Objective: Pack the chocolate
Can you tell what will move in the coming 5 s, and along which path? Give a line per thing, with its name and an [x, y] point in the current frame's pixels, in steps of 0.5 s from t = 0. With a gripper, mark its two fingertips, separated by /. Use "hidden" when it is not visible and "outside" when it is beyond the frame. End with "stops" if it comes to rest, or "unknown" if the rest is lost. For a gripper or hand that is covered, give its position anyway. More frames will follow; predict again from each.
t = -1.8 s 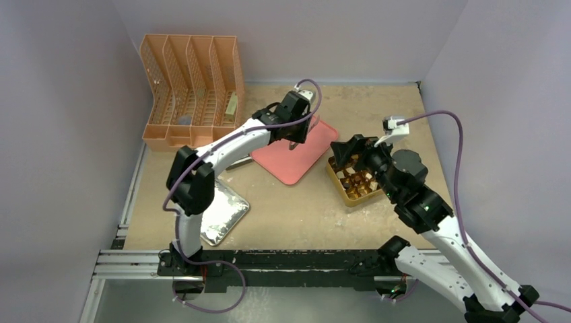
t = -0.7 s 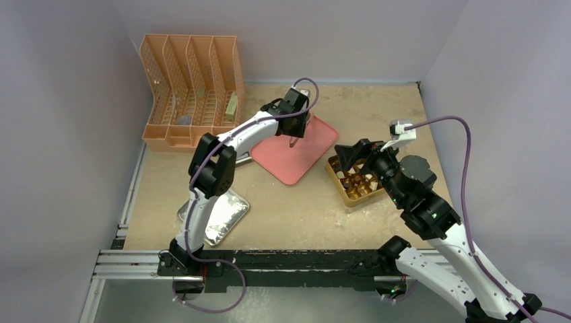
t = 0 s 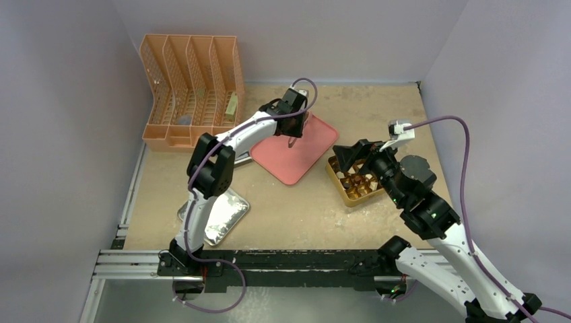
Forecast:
pink tongs: [299, 130] [295, 132] [315, 152] [335, 179] [345, 191] [343, 192] [331, 181] [301, 143] [291, 128] [289, 120] [292, 125]
light brown chocolate piece: hidden [303, 119] [329, 139] hidden hidden hidden hidden [368, 184] stops
robot's left gripper: [295, 134]/[300, 135] [292, 139]/[297, 139] [313, 159]/[317, 160] [335, 186]/[339, 188] [339, 198]/[344, 201] [335, 199]/[341, 202] [327, 185]/[334, 189] [296, 149]/[304, 151] [284, 130]/[291, 130] stops
robot's right gripper: [335, 145]/[360, 142] [334, 146]/[359, 142] [342, 144]/[367, 140] [348, 142]/[374, 139] [351, 142]/[377, 140] [353, 142]/[379, 140] [353, 142]/[379, 140] [352, 143]/[377, 140] [348, 144]/[373, 140] stops

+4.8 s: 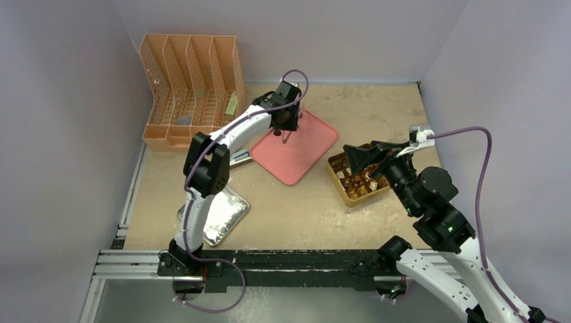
pink tongs: [292, 123] [292, 128] [295, 128] [295, 129] [292, 124] [308, 147] [320, 177] [330, 194] [332, 199] [330, 198] [315, 191]
dark chocolate piece: [299, 114] [302, 115] [302, 115] [302, 115] [299, 106] [322, 130] hidden hidden hidden [355, 193] [355, 193]
robot's left gripper: [287, 128]/[294, 129] [287, 133]/[294, 133] [291, 135]/[298, 135] [292, 135]/[296, 136] [290, 131]/[294, 131] [304, 153]/[308, 154] [313, 184]/[316, 186] [326, 202]/[329, 204] [324, 207]/[329, 210] [322, 206]/[327, 209] [310, 193]/[316, 197]

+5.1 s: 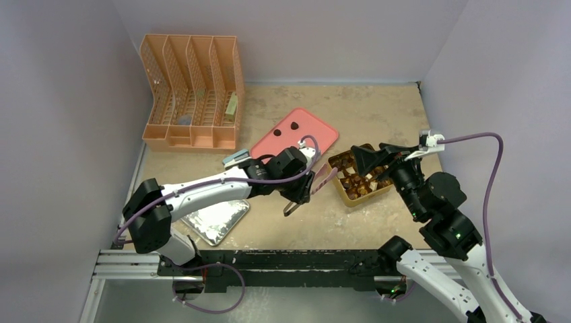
pink tongs: [310, 189] [302, 199] [304, 203] stops
yellow bear-print tin lid: [214, 211] [214, 211] [214, 211] [214, 211] [214, 211] [214, 211] [215, 211] [223, 209] [230, 207] [247, 189] [256, 183]
robot's left gripper: [303, 196]/[309, 200] [293, 205]/[300, 209] [292, 207]/[301, 212] [276, 184]/[293, 189] [226, 163]/[240, 155] [224, 174]/[228, 169] [224, 183]/[226, 180] [225, 185]/[225, 185] [231, 179]/[231, 178] [241, 164]/[241, 164] [251, 163]/[251, 163]
robot's right gripper: [353, 145]/[379, 142] [351, 144]/[377, 142] [349, 144]/[375, 142] [347, 145]/[372, 141] [340, 146]/[365, 141] [333, 147]/[357, 142] [330, 146]/[354, 141] [323, 147]/[348, 142] [306, 150]/[328, 140] [285, 137]/[300, 114] [277, 180]/[267, 147]

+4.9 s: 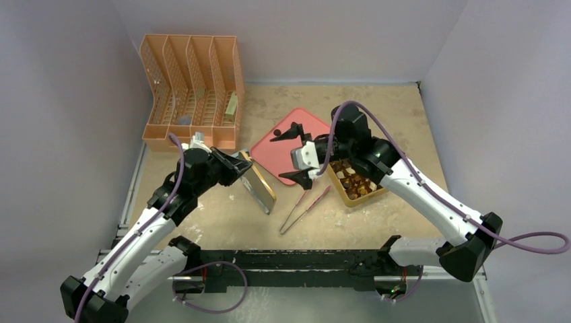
yellow bear-print tin lid: [256, 183] [258, 185] [259, 182] [257, 183] [257, 190] [257, 152] [292, 114] [298, 100] [300, 94] [301, 107] [305, 112]
robot's left gripper: [250, 163]/[250, 163] [253, 167]/[253, 166] [254, 164]/[254, 164] [256, 165]/[256, 164] [230, 135]/[238, 131] [197, 122]/[211, 121] [248, 137]/[257, 133] [259, 118]/[263, 112] [264, 108]/[263, 104] [265, 121]/[265, 114] [268, 126]/[269, 117]
robot's right gripper: [278, 175]/[270, 142] [273, 193]/[258, 167] [276, 207]/[257, 195] [275, 195]/[264, 192] [267, 197]/[265, 196] [269, 160]/[270, 157] [311, 118]/[312, 117] [325, 120]/[325, 119] [324, 115]/[323, 114] [324, 125]/[324, 125] [326, 130]/[327, 129]

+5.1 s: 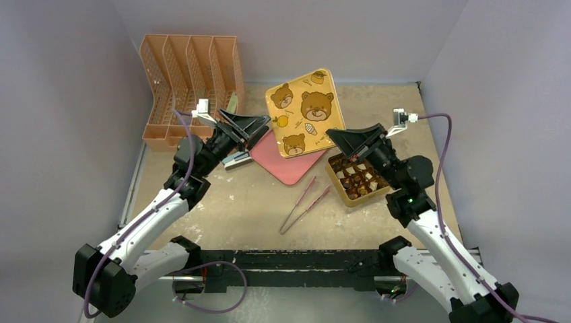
yellow bear-print tin lid: [306, 112] [300, 110] [296, 112] [302, 123] [332, 138] [360, 153] [367, 161] [368, 167] [364, 170] stops
robot's left gripper: [267, 126]/[269, 117] [270, 118]/[271, 111] [274, 115]/[274, 111] [273, 114]/[272, 113] [317, 134]/[317, 132] [351, 153]/[351, 152] [356, 156]/[356, 155] [354, 166]/[355, 164] [347, 172]/[350, 168] [346, 182]/[351, 176] [340, 185]/[346, 179]
robot's right gripper: [329, 129]/[329, 129] [325, 126]/[326, 125] [322, 126]/[322, 126] [329, 122]/[338, 125] [359, 110]/[377, 125] [366, 120]/[390, 131] [388, 130]/[414, 139] [383, 133]/[409, 141] [369, 133]/[398, 140] [367, 136]/[395, 145] [359, 146]/[385, 156]

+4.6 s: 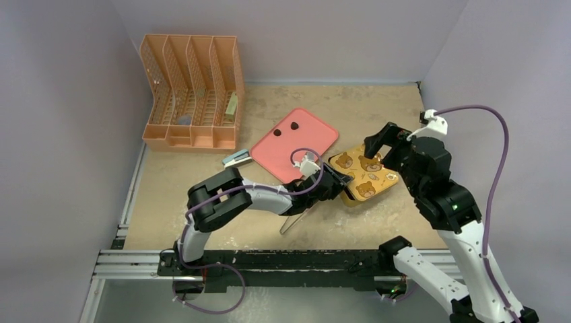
robot's left gripper: [346, 183]/[351, 178] [336, 184]/[343, 178] [316, 169]/[333, 165] [313, 158]/[330, 156] [322, 159]/[339, 158] [323, 160]/[340, 161] [321, 158]/[334, 158] [324, 160]/[332, 159] [318, 160]/[326, 159] [325, 161]/[329, 160] [337, 159]/[338, 159]
robot's right gripper: [367, 138]/[394, 147] [357, 147]/[384, 157] [371, 142]/[396, 154] [384, 150]/[404, 165] [378, 158]/[398, 172] [375, 160]/[393, 173] [373, 162]/[390, 175] [375, 154]/[390, 164] [353, 165]/[359, 168] [365, 155]/[365, 155] [370, 168]/[370, 168]

